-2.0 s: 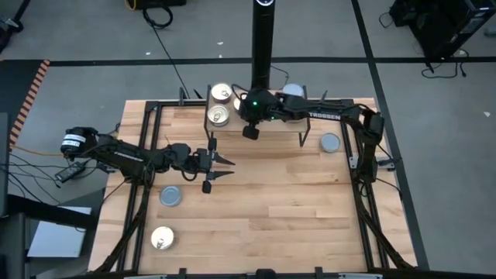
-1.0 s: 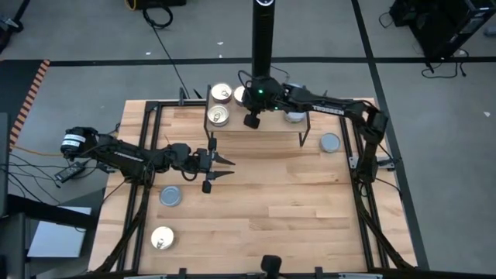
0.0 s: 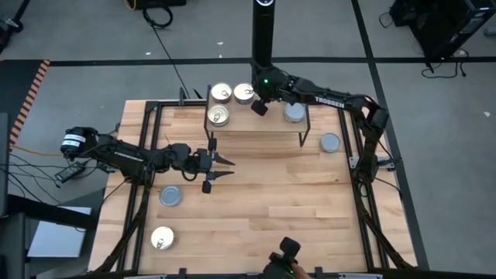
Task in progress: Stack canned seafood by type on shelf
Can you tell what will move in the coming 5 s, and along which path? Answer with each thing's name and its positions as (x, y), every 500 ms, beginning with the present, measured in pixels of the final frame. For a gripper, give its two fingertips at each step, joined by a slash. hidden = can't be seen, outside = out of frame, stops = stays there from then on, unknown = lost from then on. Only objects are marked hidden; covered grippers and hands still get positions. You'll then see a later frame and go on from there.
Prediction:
robot's left gripper: (235, 165)/(234, 172) (235, 165)/(234, 172) (235, 165)/(234, 172) (235, 164)/(234, 172) (229, 153)/(229, 160) (230, 159)/(229, 166) (230, 159)/(229, 167) (232, 166)/(231, 171) (220, 185)/(219, 187) (196, 202)/(196, 206) (177, 198)/(185, 208)
robot's right gripper: (259, 93)/(259, 93) (254, 94)/(254, 94) (254, 92)/(255, 91) (268, 111)/(268, 111) (288, 138)/(288, 138) (313, 152)/(315, 149) (321, 149)/(325, 145) (319, 157)/(320, 156) (292, 172)/(292, 172) (280, 170)/(280, 169) (274, 163)/(274, 163)

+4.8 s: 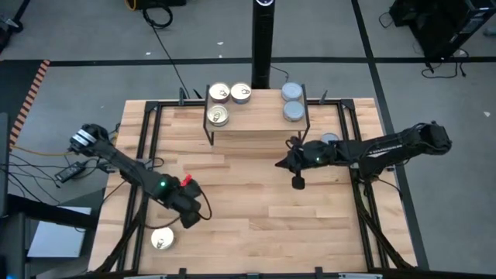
robot's left gripper: (188, 202)/(192, 211) (172, 194)/(182, 207) (164, 189)/(176, 203) (164, 188)/(175, 204) (175, 193)/(183, 204) (177, 204)/(181, 210) (176, 198)/(179, 204) (173, 201)/(176, 207) (172, 203)/(173, 205) (190, 205)/(190, 205) (208, 201)/(208, 201)

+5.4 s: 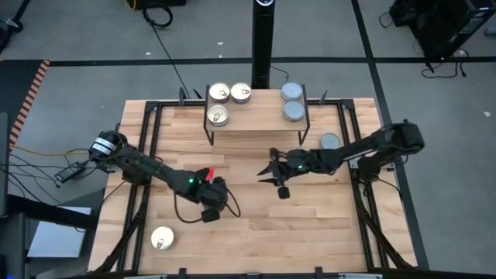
light blue can: hidden hidden hidden hidden (219, 184) (221, 182) hidden hidden (226, 174) stops
robot's left gripper: (216, 196)/(216, 196) (219, 195)/(219, 196) (219, 197)/(220, 203) (216, 195)/(216, 195) (218, 195)/(218, 195) (221, 191)/(221, 191) (226, 186)/(226, 186) (226, 183)/(226, 183) (223, 182)/(223, 182) (221, 183)/(222, 190) (221, 182)/(221, 185)
robot's right gripper: (259, 182)/(257, 176) (245, 190)/(242, 178) (245, 190)/(242, 178) (245, 190)/(242, 178) (244, 189)/(242, 178) (242, 191)/(238, 177) (240, 189)/(236, 176) (229, 191)/(225, 179) (230, 184)/(229, 181) stops

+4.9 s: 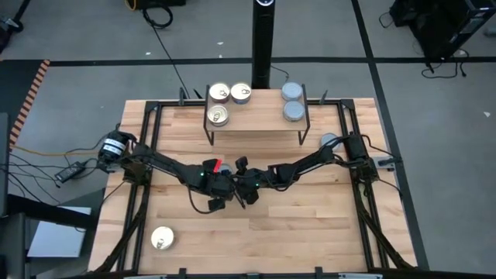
light blue can: (224, 172) (222, 171) (219, 158) stops
robot's left gripper: (221, 181)/(221, 186) (219, 188)/(219, 188) (218, 184)/(218, 184) (221, 180)/(221, 180) (221, 179)/(222, 182) (216, 178)/(216, 179) (211, 177)/(211, 177) (203, 172)/(203, 172) stops
robot's right gripper: (231, 183)/(230, 177) (231, 183)/(230, 178) (232, 182)/(231, 177) (239, 169)/(239, 166) (244, 167)/(244, 166) (247, 167)/(247, 167) (248, 171)/(248, 171) (247, 171)/(247, 170) (239, 174)/(239, 174) stops

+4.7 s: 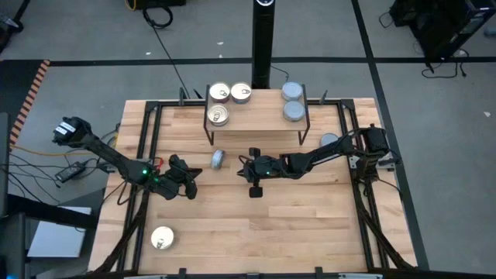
robot's left gripper: (203, 171)/(203, 171) (203, 171)/(203, 171) (203, 171)/(203, 171) (203, 171)/(203, 171) (203, 171)/(203, 171) (204, 171)/(204, 171) (205, 171)/(206, 171) (205, 170)/(206, 170) (209, 170)/(211, 176) stops
robot's right gripper: (238, 175)/(238, 173) (238, 175)/(238, 173) (238, 174)/(238, 172) (238, 173)/(238, 171) (236, 174)/(236, 171) (232, 175)/(231, 165) (229, 163)/(228, 152) (236, 165)/(235, 158) (238, 164)/(238, 164) (239, 167)/(239, 167) (246, 169)/(246, 169)

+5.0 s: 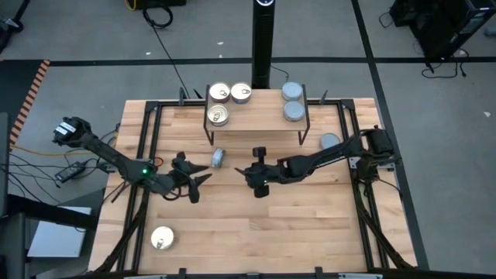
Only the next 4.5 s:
light blue can: (218, 158) (218, 158) (218, 158) (218, 158) (218, 158) (218, 157) (222, 160) (235, 172) (243, 172) (245, 174)
robot's left gripper: (209, 168)/(212, 175) (215, 165)/(221, 175) (208, 159)/(219, 171) (207, 157)/(220, 168) (208, 155)/(220, 164) (211, 156)/(222, 165) (220, 160)/(224, 165) (231, 169)/(233, 176) (239, 169)/(240, 176) (243, 170)/(244, 177)
robot's right gripper: (246, 169)/(246, 169) (254, 166)/(254, 166) (255, 166)/(255, 165) (255, 166)/(255, 166) (256, 166)/(256, 166) (256, 166)/(256, 166) (256, 166)/(256, 166) (257, 170)/(257, 170) (257, 173)/(257, 164) (253, 179)/(251, 165)

